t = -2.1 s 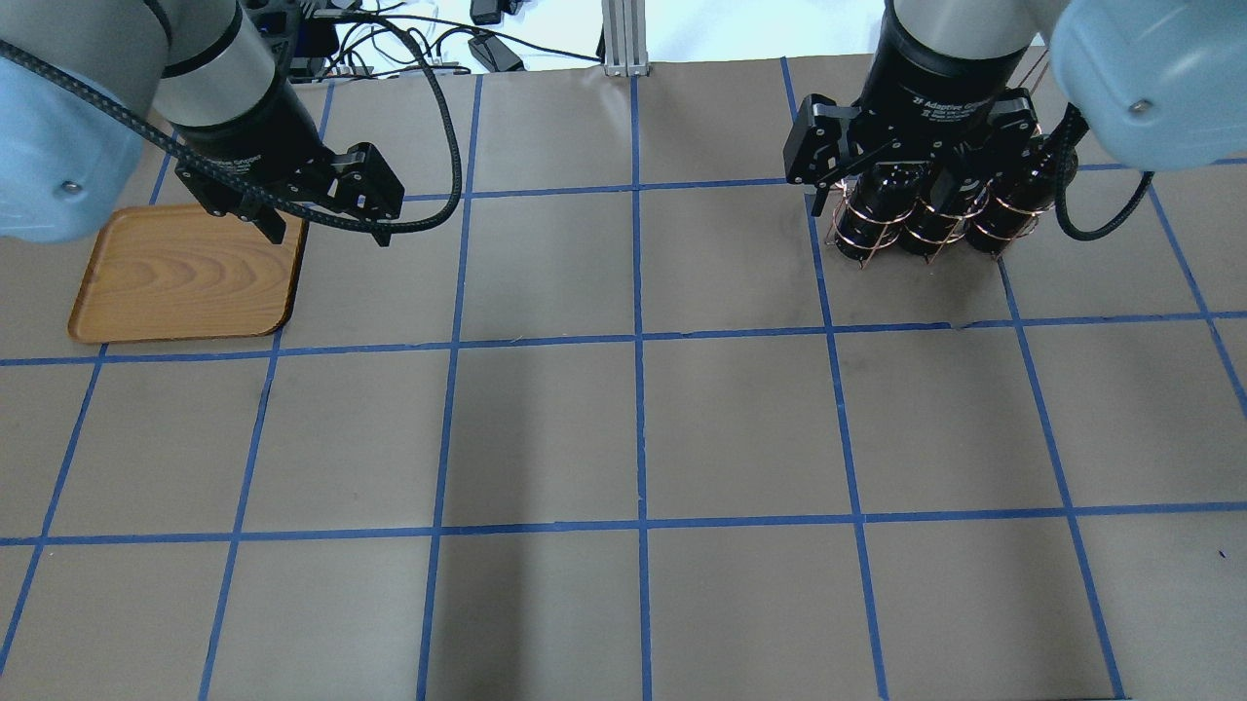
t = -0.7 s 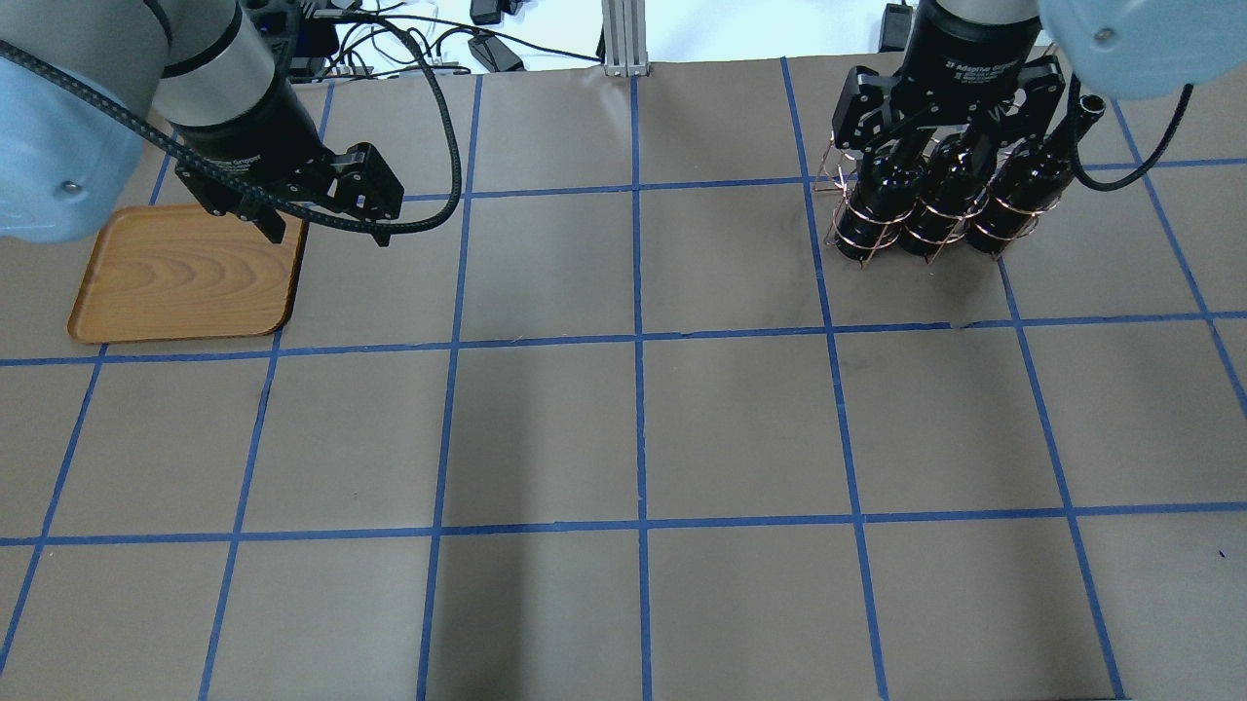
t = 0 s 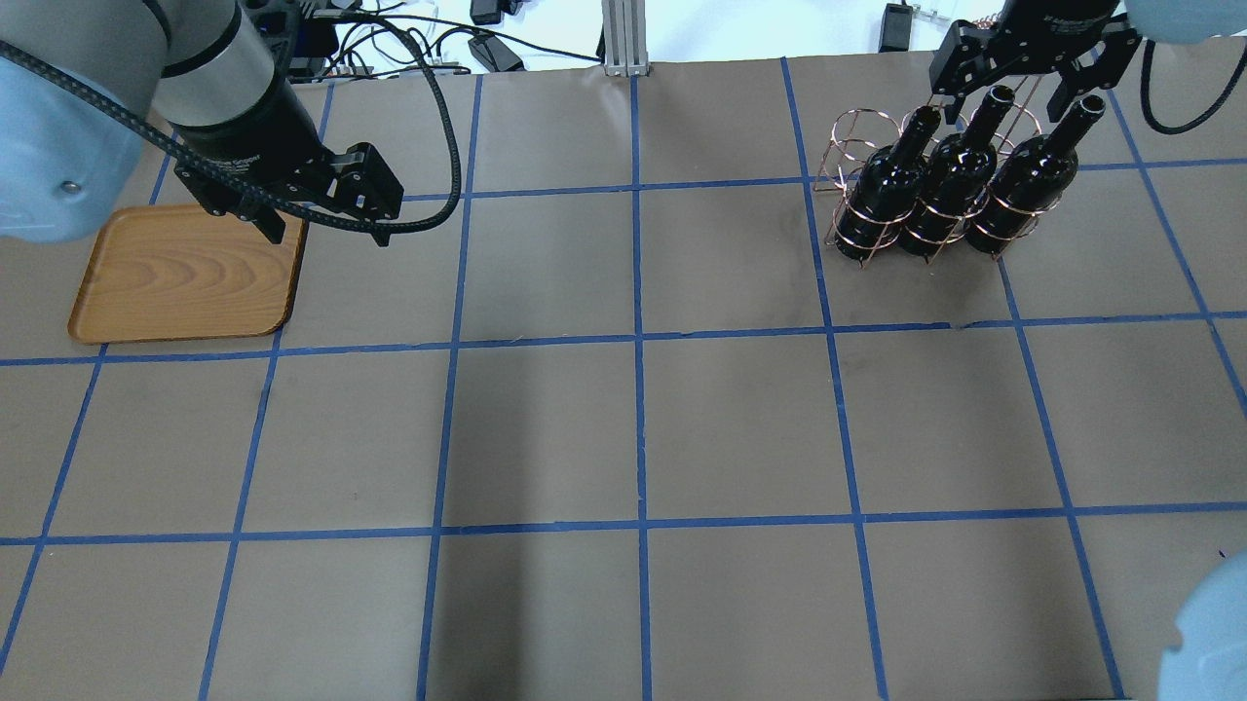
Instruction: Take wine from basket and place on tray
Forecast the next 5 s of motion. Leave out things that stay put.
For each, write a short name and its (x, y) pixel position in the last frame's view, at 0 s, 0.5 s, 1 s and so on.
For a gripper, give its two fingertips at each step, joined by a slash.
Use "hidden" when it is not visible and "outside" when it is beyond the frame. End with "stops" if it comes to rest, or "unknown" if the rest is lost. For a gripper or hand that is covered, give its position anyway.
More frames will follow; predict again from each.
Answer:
dark wine bottle: (955, 181) (955, 181) (955, 181) (955, 181) (958, 170) (971, 167) (985, 167) (962, 184) (853, 239) (743, 295) (653, 337)
robot's left gripper: (283, 235)/(381, 236) (282, 235)/(380, 237) (282, 235)/(380, 237) (282, 235)/(380, 237) (282, 236)/(380, 237) (282, 233)/(379, 235) (261, 229)/(359, 230) (256, 228)/(354, 229) (256, 227)/(354, 229) (255, 227)/(353, 229) (241, 226)/(340, 226)
robot's right gripper: (957, 114)/(1053, 111) (968, 107)/(1056, 104) (958, 122)/(1039, 120) (962, 127)/(1020, 126) (976, 114)/(1005, 114) (1001, 69)/(1033, 69) (1034, 49)/(1071, 49) (1005, 112)/(1043, 112) (874, 196)/(909, 196) (738, 251)/(772, 253) (635, 282)/(667, 287)

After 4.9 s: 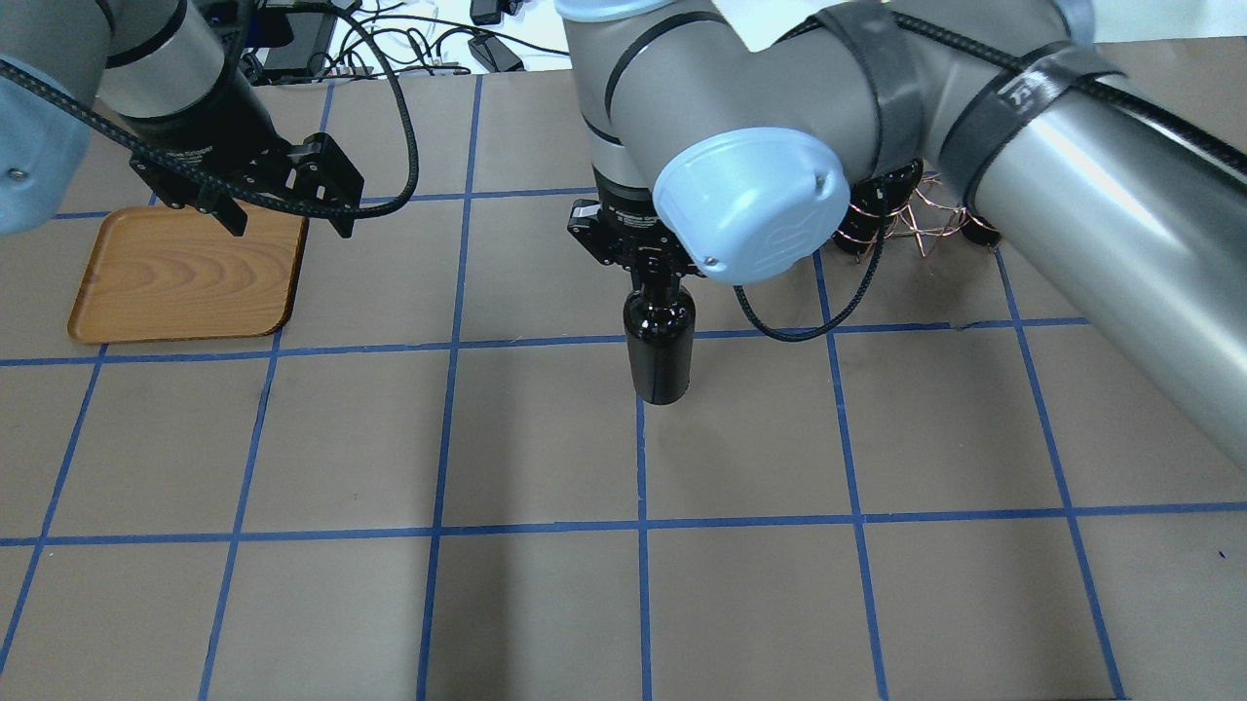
dark wine bottle: (659, 337) (633, 337) (616, 346) (610, 356) stops
robot's left gripper: (246, 227)/(345, 227) (229, 227)/(328, 225) (221, 221)/(320, 218) (210, 222)/(309, 217) (217, 225)/(314, 220) (216, 228)/(313, 223) (223, 223)/(318, 221) (272, 221)/(368, 220) (424, 241)/(520, 236) (529, 272)/(620, 270) (561, 304)/(642, 307)
robot's right gripper: (651, 280)/(684, 285) (613, 283)/(643, 289) (602, 295)/(632, 300) (591, 304)/(621, 309) (580, 303)/(628, 311) (560, 294)/(646, 307) (609, 251)/(701, 257) (765, 178)/(865, 173) (819, 148)/(923, 145) stops

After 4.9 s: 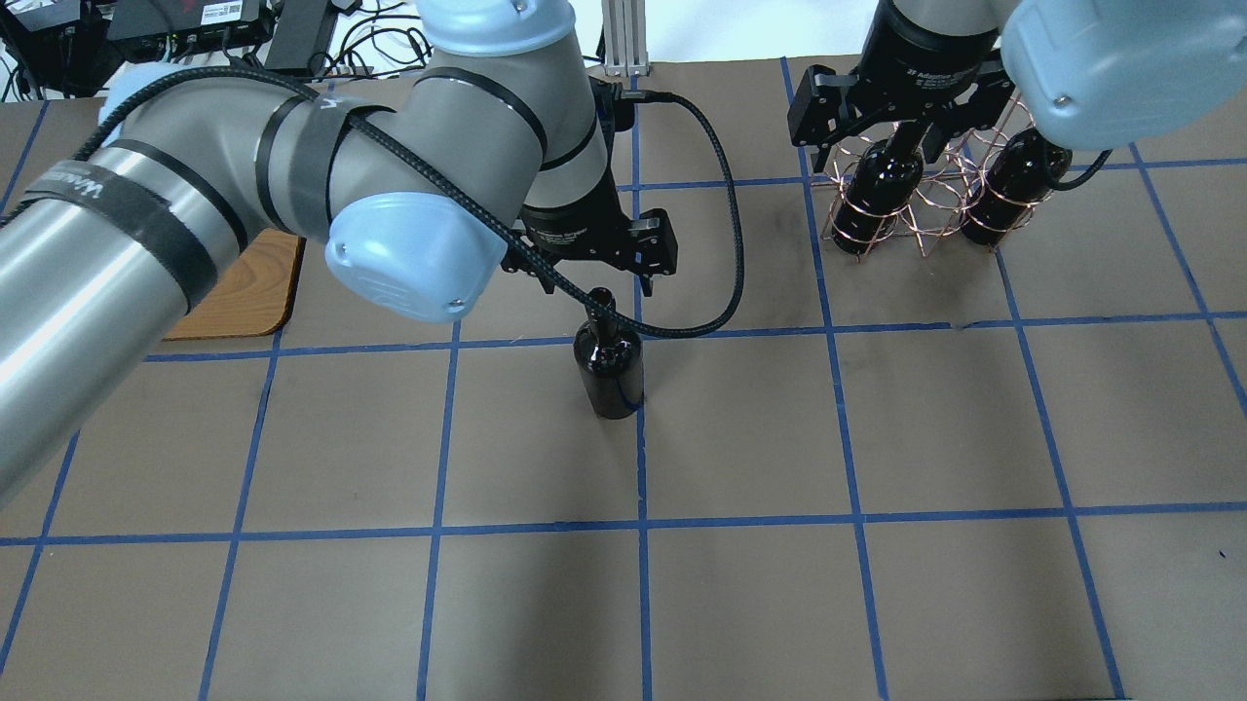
dark wine bottle: (610, 360) (609, 354) (607, 348) (606, 341) (470, 282) (323, 218) (232, 205) (165, 214) (148, 220) stops
robot's left gripper: (559, 295)/(644, 298) (564, 314)/(637, 317) (579, 317)/(624, 318) (581, 303)/(612, 304) (469, 212)/(499, 214) (278, 152)/(306, 156) (119, 140)/(146, 145) (73, 159)/(99, 162) (71, 171)/(96, 174) (70, 175)/(96, 178) (29, 164)/(94, 172)

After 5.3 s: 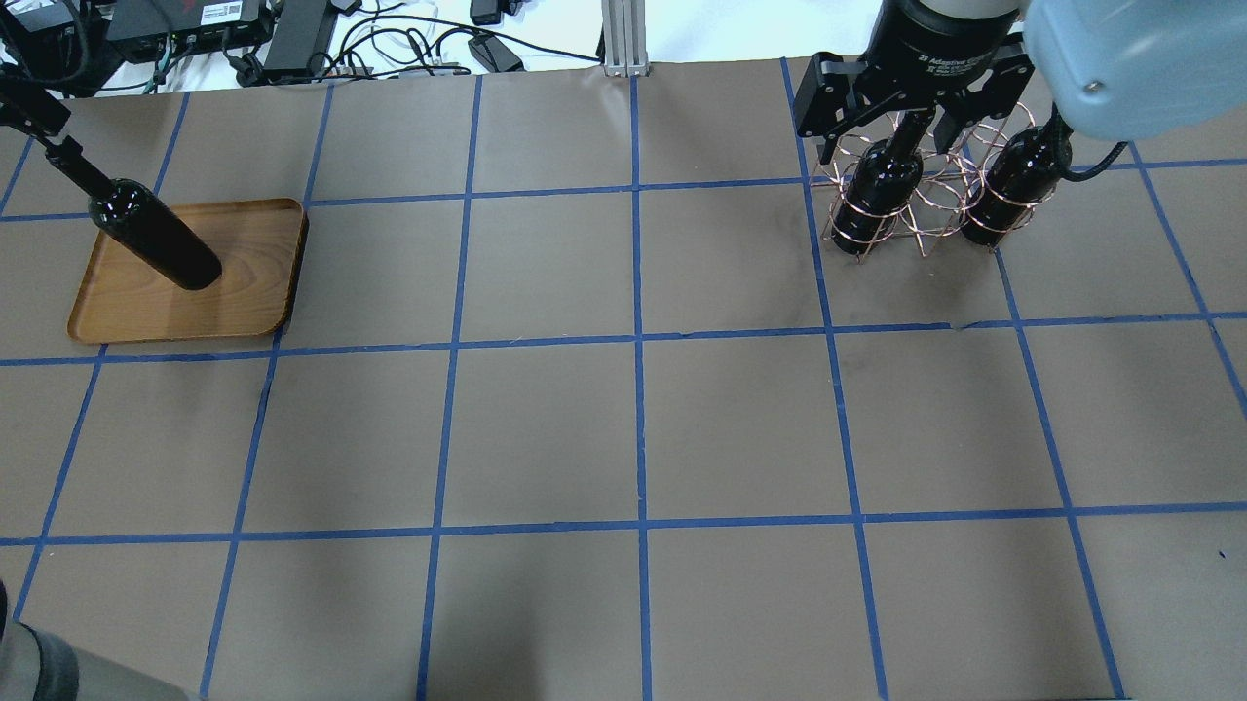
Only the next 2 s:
robot's left gripper: outside/(69, 155) (65, 144)/(163, 141) (214, 161)/(315, 161) (256, 181)/(357, 186) (259, 190)/(359, 196)

